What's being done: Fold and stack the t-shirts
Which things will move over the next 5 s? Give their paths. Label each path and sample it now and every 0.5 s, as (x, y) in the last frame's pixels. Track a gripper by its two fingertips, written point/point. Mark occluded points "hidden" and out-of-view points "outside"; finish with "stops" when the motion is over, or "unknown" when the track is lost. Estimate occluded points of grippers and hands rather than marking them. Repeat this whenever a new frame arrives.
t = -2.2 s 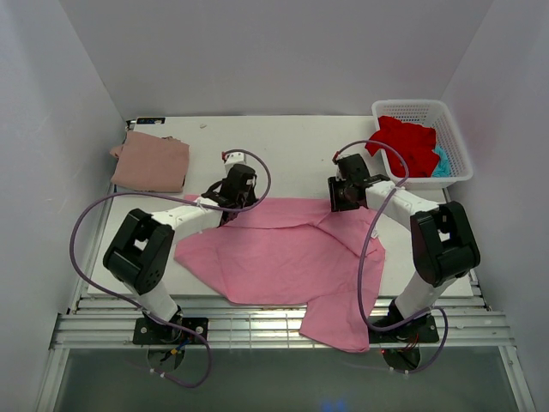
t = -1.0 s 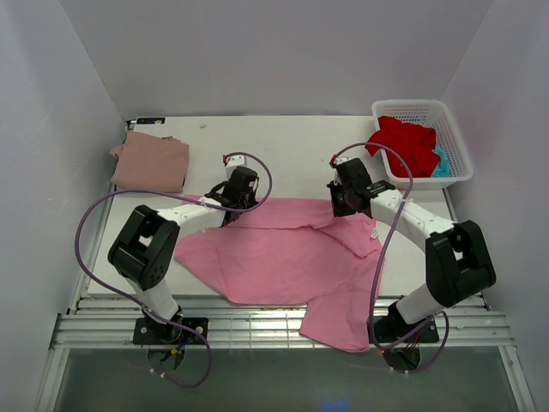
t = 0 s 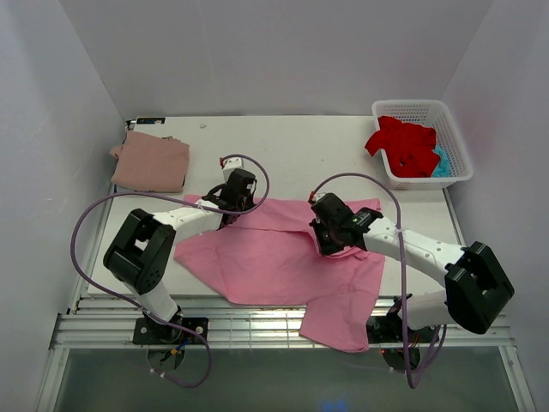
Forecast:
pink t-shirt: (290, 261) (290, 261) (290, 261) (293, 245) (296, 223) (297, 211) (297, 207) stops
robot's left gripper: (247, 200)/(247, 200) (244, 200)/(244, 200) (226, 198)/(226, 198) (218, 200)/(218, 200) (223, 179)/(223, 179) (224, 166)/(224, 166) (208, 152)/(219, 148) (203, 204)/(214, 200) stops
robot's right gripper: (321, 251)/(321, 251) (312, 252)/(320, 248) (354, 210)/(354, 210) (366, 214)/(366, 214) (365, 178)/(365, 178) (361, 164)/(365, 163) (334, 161)/(342, 159) (319, 195)/(326, 193) (321, 202)/(325, 200) (321, 202)/(321, 202) (309, 202)/(311, 202)

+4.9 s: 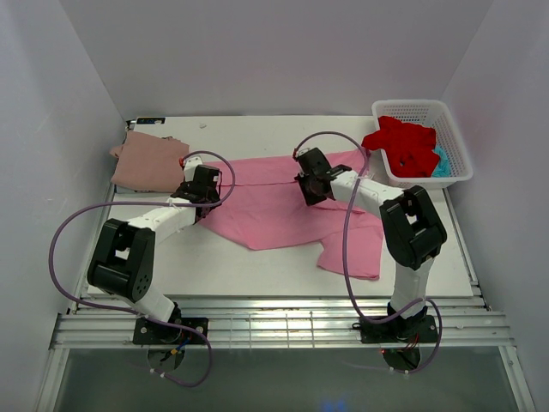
robot's left gripper: (200, 204)/(212, 200) (198, 204)/(210, 200) (203, 209)/(214, 206) (222, 209)/(233, 208) (217, 205)/(227, 203) (219, 205)/(228, 204) (222, 205)/(229, 205) (226, 205)/(226, 205) (223, 200)/(223, 200) (221, 200)/(221, 200) (219, 203)/(219, 203)
robot's right gripper: (310, 200)/(310, 200) (310, 201)/(318, 198) (330, 210)/(340, 207) (337, 224)/(348, 221) (344, 230)/(350, 228) (359, 246)/(369, 245) (364, 258)/(376, 258) (364, 259)/(376, 260) (370, 267)/(382, 268) (373, 277)/(387, 278) (369, 275)/(380, 276)

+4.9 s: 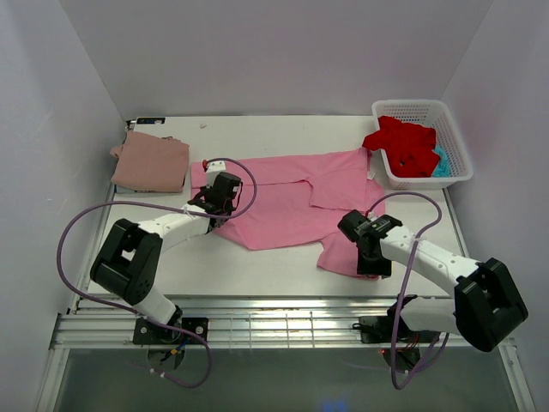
pink t-shirt: (297, 205) (297, 205) (297, 204) (295, 200) (292, 195) (290, 190) (288, 187) stops
robot's left gripper: (219, 202)/(219, 202) (219, 200)/(219, 200) (216, 201)/(216, 201) (204, 197)/(204, 197) (197, 199)/(197, 199) (189, 195)/(189, 195) (189, 192)/(189, 192) (192, 192)/(192, 192) (193, 182)/(193, 182) (193, 175)/(207, 169) (238, 195)/(238, 195)
robot's right gripper: (369, 275)/(381, 276) (367, 278)/(378, 278) (374, 278)/(374, 278) (369, 244)/(369, 244) (374, 202)/(374, 202) (368, 170)/(368, 170) (368, 154)/(368, 154) (370, 153)/(370, 153) (367, 145)/(370, 145) (363, 159)/(374, 157) (340, 186)/(349, 185)

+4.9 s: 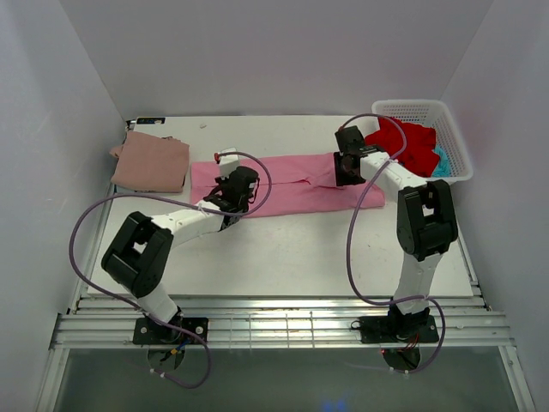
robot's left gripper: (237, 186)/(237, 186) (239, 203)/(239, 203) (237, 205)/(237, 205) (237, 205)/(237, 205) (235, 206)/(239, 205) (232, 207)/(239, 206) (232, 208)/(239, 206) (231, 208)/(238, 206) (230, 208)/(237, 206) (228, 208)/(242, 204) (227, 209)/(242, 205)
robot's right gripper: (343, 184)/(353, 183) (337, 190)/(346, 189) (342, 183)/(342, 183) (333, 152)/(333, 152) (343, 178)/(352, 177) (338, 188)/(346, 187) (340, 187)/(340, 187) (335, 161)/(335, 161) (327, 158)/(328, 158) (333, 181)/(341, 180) (335, 187)/(335, 187)

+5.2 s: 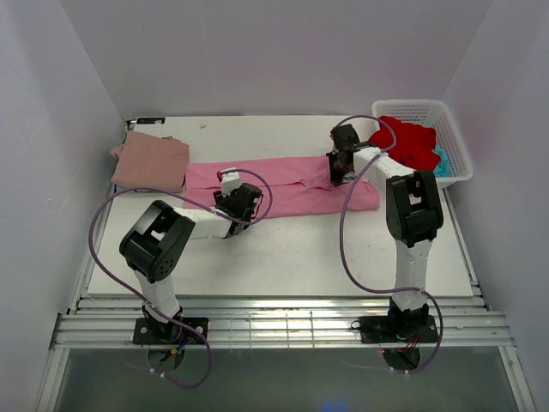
pink t-shirt: (282, 186) (282, 186) (280, 185) (280, 186) (279, 191) (278, 193) (271, 202) (268, 214) stops
robot's left gripper: (227, 209)/(242, 205) (227, 209)/(242, 205) (227, 209)/(241, 205) (226, 210)/(240, 206) (224, 212)/(238, 208) (226, 223)/(238, 218) (249, 247)/(260, 243) (278, 261)/(291, 258) (288, 199)/(304, 199) (307, 180)/(307, 180) (299, 176)/(299, 176)
robot's right gripper: (336, 184)/(336, 184) (327, 150)/(327, 150) (321, 164)/(328, 163) (338, 162)/(345, 162) (346, 203)/(351, 203) (343, 193)/(349, 193) (330, 169)/(335, 169) (309, 158)/(314, 158) (339, 133)/(346, 133) (337, 212)/(337, 212) (331, 220)/(331, 220)

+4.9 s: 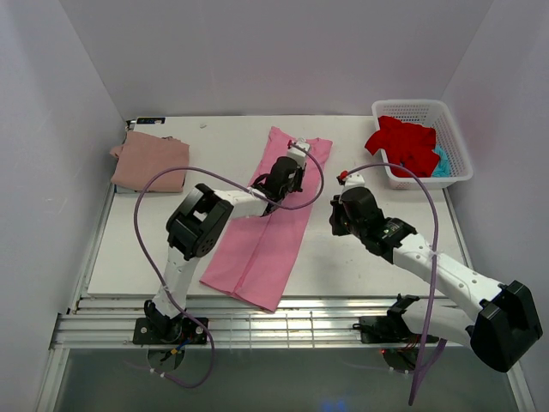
pink t-shirt: (269, 218) (269, 215) (258, 203) (261, 198) stops
robot's left gripper: (301, 175)/(301, 175) (294, 174)/(294, 174) (271, 162)/(271, 162) (274, 157)/(274, 157) (243, 137)/(266, 134) (209, 244)/(230, 239) (208, 260)/(228, 253) (205, 277)/(224, 270) (200, 276)/(219, 268) (206, 272)/(215, 268) (212, 269)/(212, 269)
robot's right gripper: (331, 219)/(331, 219) (334, 224)/(334, 224) (331, 226)/(331, 226) (331, 228)/(331, 228) (307, 239)/(319, 236) (287, 265)/(298, 260) (274, 270)/(285, 266) (278, 271)/(289, 267) (278, 270)/(289, 266) (278, 271)/(289, 267) (279, 273)/(281, 272)

